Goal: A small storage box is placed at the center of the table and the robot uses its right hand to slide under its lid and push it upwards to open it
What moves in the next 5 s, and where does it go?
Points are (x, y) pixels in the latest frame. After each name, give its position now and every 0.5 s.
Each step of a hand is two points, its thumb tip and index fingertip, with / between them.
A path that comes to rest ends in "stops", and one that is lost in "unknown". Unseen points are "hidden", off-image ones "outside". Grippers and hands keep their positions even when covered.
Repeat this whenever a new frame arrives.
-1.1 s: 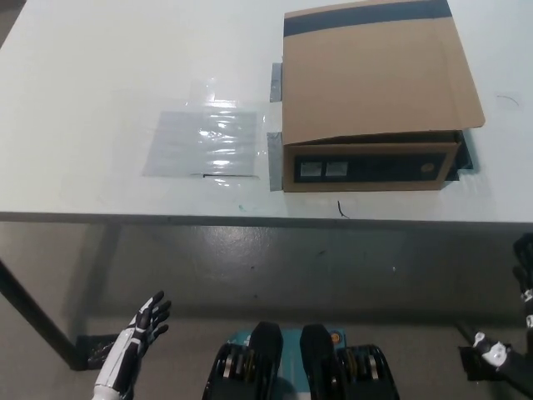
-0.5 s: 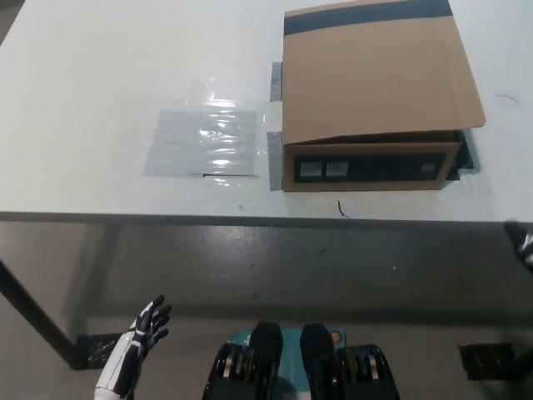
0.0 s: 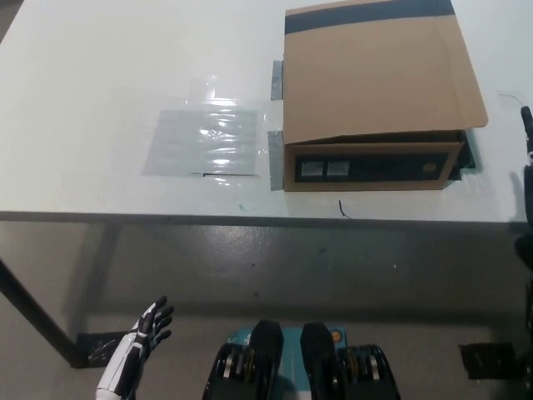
brown cardboard box lid: (378, 72) (378, 72) (378, 72) (379, 71) (379, 64) (373, 56) (358, 45) (321, 38) (262, 43) (216, 67) (228, 109)
left robot hand: (150, 315)/(166, 297) (155, 315)/(173, 295) (157, 313)/(176, 292) (160, 309)/(179, 289) (163, 306)/(182, 286) (164, 307)/(183, 286) (163, 306)/(182, 286) (165, 306)/(184, 286) (169, 307)/(188, 287) (174, 305)/(194, 285) (175, 300)/(195, 277)
right robot hand: (531, 114)/(531, 98) (531, 101)/(531, 86) (527, 98)/(531, 84) (512, 96)/(530, 81) (509, 85)/(527, 68) (503, 64)/(520, 47) (479, 28)/(496, 18) (405, 0)/(423, 0) (292, 9)/(307, 1) (221, 63)/(232, 27) (199, 130)/(236, 102)

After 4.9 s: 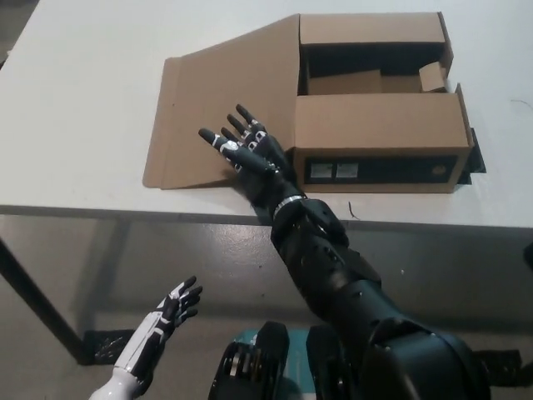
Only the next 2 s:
brown cardboard box lid: (228, 110) (211, 92) (191, 70) stops
right robot hand: (201, 132)/(238, 106) (225, 103)/(255, 57) (316, 62)/(334, 0) (398, 131)/(423, 73) (434, 321)/(479, 256)

